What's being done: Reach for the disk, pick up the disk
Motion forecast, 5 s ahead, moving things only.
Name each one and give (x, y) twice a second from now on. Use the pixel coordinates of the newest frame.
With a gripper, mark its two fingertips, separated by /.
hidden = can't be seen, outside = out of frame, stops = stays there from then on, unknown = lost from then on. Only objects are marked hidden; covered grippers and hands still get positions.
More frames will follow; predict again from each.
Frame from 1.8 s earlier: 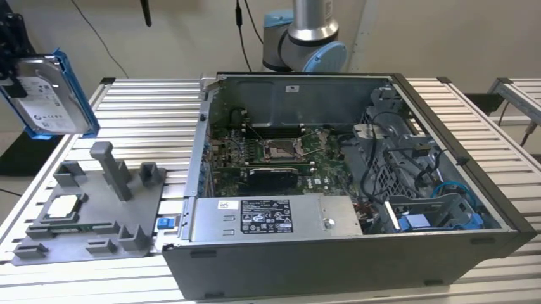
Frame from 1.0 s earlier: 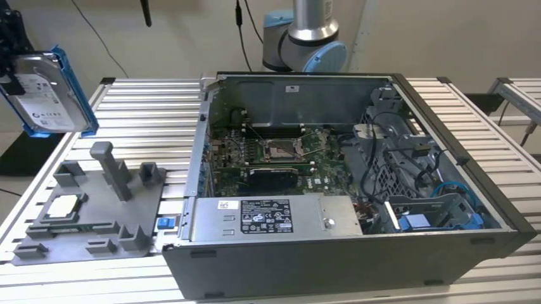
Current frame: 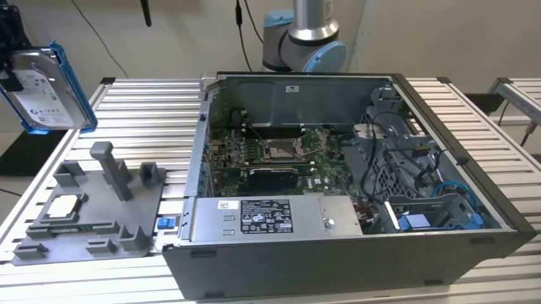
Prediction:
hard disk in blue caddy: (44, 89) (42, 83) (39, 77) (38, 75) (38, 74) (37, 73) (36, 72) (34, 68) (33, 66) (32, 63) (31, 61)
gripper: (24, 96)/(24, 96) (18, 87)/(18, 87) (16, 84)/(16, 84) (15, 82)/(15, 82) (14, 81)/(14, 81) (13, 80)/(13, 80) (12, 79)/(12, 79) (10, 76)/(10, 76) (9, 74)/(9, 74) (7, 71)/(7, 71) (5, 69)/(5, 69)

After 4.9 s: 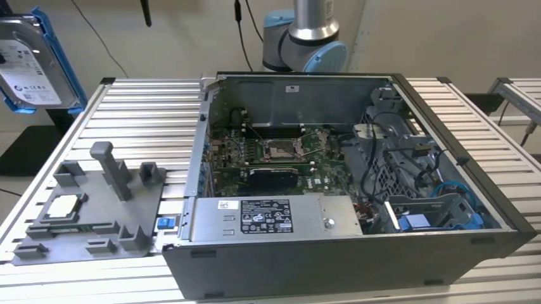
hard disk in blue caddy: (31, 62) (30, 59) (29, 57) (28, 54) (27, 52) (27, 50) (26, 48) (24, 46) (22, 42) stops
gripper: (6, 69)/(6, 69) (4, 67)/(4, 67) (3, 65)/(3, 65) (1, 63)/(1, 63) outside outside outside outside outside outside outside

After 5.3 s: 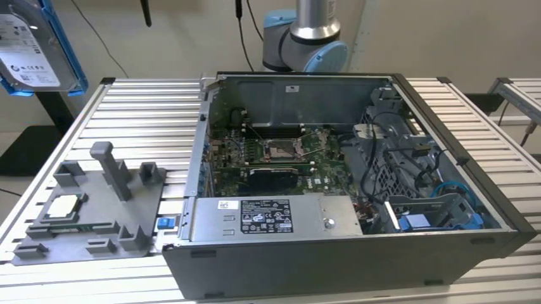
hard disk in blue caddy: (31, 41) (35, 41) (40, 41) (46, 41) (58, 41) (67, 41) (76, 41) (85, 41) (96, 41) (102, 41) (107, 41)
gripper: (1, 48)/(1, 48) (7, 47)/(7, 47) (14, 47)/(14, 47) (24, 47)/(24, 47) (33, 47)/(33, 47) (43, 47)/(43, 47) (54, 47)/(54, 47) (64, 46)/(64, 46) (75, 46)/(75, 46) (84, 46)/(84, 46) (88, 46)/(88, 46)

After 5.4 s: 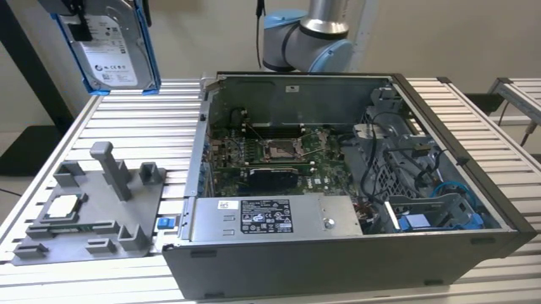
hard disk in blue caddy: (112, 41) (121, 41) (131, 41) (141, 41) (150, 41) (158, 41) (166, 41) (173, 41) (180, 41) (190, 41) (201, 41)
gripper: (91, 46)/(91, 46) (96, 46)/(96, 46) (110, 45)/(110, 45) (123, 45)/(123, 45) (133, 45)/(133, 45) (141, 45)/(141, 45) (149, 45)/(149, 45) (157, 45)/(157, 45) (164, 44)/(164, 44) (173, 44)/(173, 44) (185, 44)/(185, 44)

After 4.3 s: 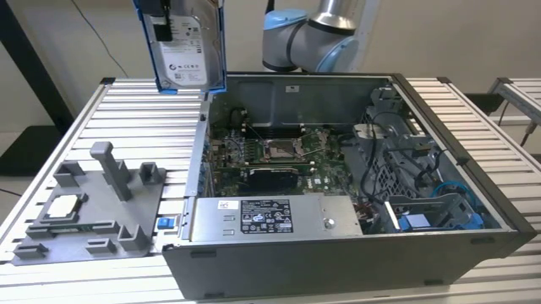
hard disk in blue caddy: (186, 41) (197, 41) (208, 41) (217, 40) (226, 40) (236, 40) (247, 40) (259, 40) (271, 40) (281, 40) (294, 40)
gripper: (169, 44)/(169, 44) (180, 44)/(180, 44) (192, 44)/(192, 44) (201, 44)/(201, 44) (209, 44)/(209, 44) (219, 44)/(219, 44) (231, 44)/(231, 44) (243, 45)/(243, 45) (254, 45)/(254, 45) (264, 45)/(264, 45) (276, 45)/(276, 45)

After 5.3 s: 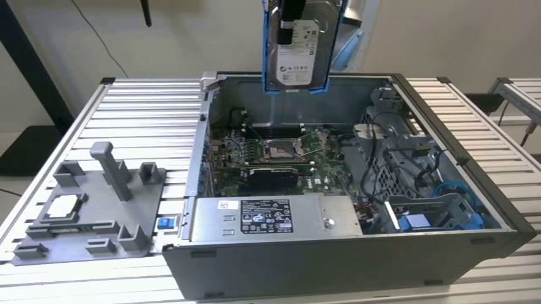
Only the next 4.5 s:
hard disk in blue caddy: (302, 40) (313, 40) (324, 40) (335, 40) (343, 40) (345, 40) (347, 40) (354, 40) (361, 40) (369, 40)
gripper: (284, 45)/(284, 45) (295, 45)/(295, 45) (306, 45)/(306, 45) (317, 45)/(317, 45) (325, 45)/(325, 45) (326, 45)/(326, 45) (329, 44)/(329, 44) (336, 44)/(336, 44) (342, 44)/(342, 44) (347, 44)/(347, 44)

